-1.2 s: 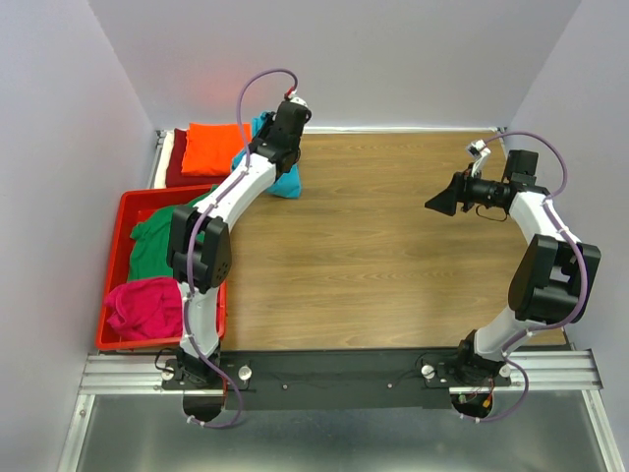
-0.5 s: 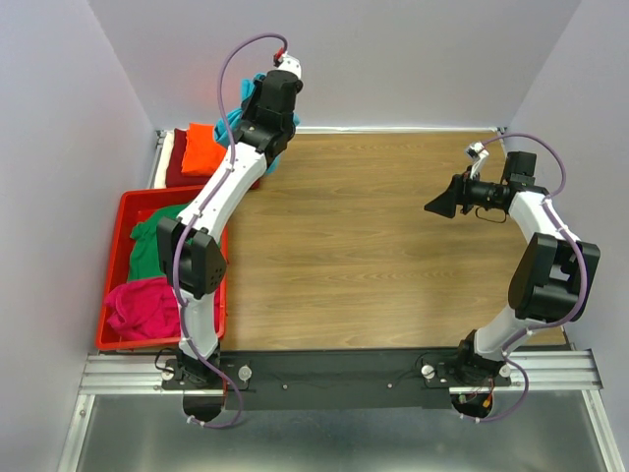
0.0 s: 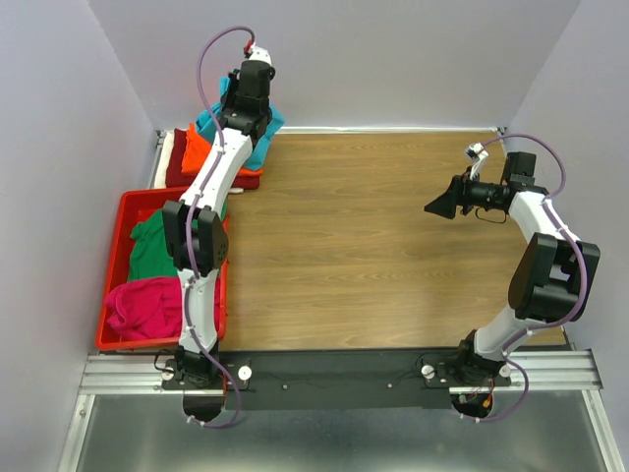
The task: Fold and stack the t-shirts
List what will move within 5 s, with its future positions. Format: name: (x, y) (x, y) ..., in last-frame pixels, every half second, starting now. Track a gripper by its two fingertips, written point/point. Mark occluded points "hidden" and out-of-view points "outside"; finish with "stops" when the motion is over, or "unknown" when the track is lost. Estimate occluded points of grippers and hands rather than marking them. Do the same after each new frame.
turquoise folded t-shirt: (240, 128) (226, 139) (219, 140) stops
robot's left gripper: (221, 100)/(221, 100) (192, 125)/(192, 125) (177, 132)/(183, 132) (148, 123)/(168, 117) (223, 123)/(223, 123) (228, 161)/(228, 161) (223, 127)/(224, 126) (249, 159)/(250, 158) (230, 142)/(232, 140) (198, 157)/(200, 156) (198, 165)/(200, 163)

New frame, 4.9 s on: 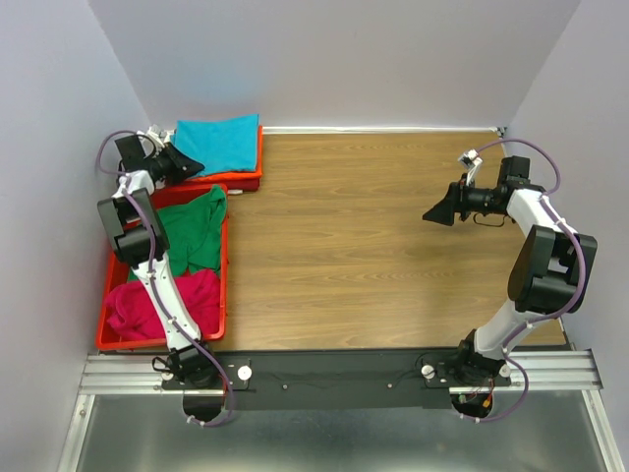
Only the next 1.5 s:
robot's left gripper: (199, 167)/(201, 165) (190, 129)/(195, 128) (193, 167)/(222, 172) (203, 178)/(236, 186)
robot's right gripper: (423, 216)/(433, 208) (425, 217)/(437, 207) (464, 209)/(497, 198) (500, 203)/(539, 213)

